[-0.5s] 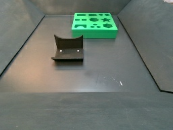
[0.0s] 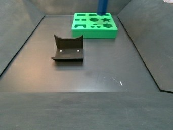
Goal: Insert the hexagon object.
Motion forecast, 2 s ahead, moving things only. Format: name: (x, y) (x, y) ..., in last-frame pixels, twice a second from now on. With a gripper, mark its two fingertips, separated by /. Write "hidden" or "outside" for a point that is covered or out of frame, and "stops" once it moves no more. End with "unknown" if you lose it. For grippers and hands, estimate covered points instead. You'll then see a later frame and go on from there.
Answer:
blue hexagonal peg: (103, 4) (108, 9) (111, 12) (112, 13) (112, 14)
robot gripper: outside (106, 2)/(118, 3) (107, 2)/(119, 3) (108, 7)/(119, 8) (107, 10)/(119, 11)

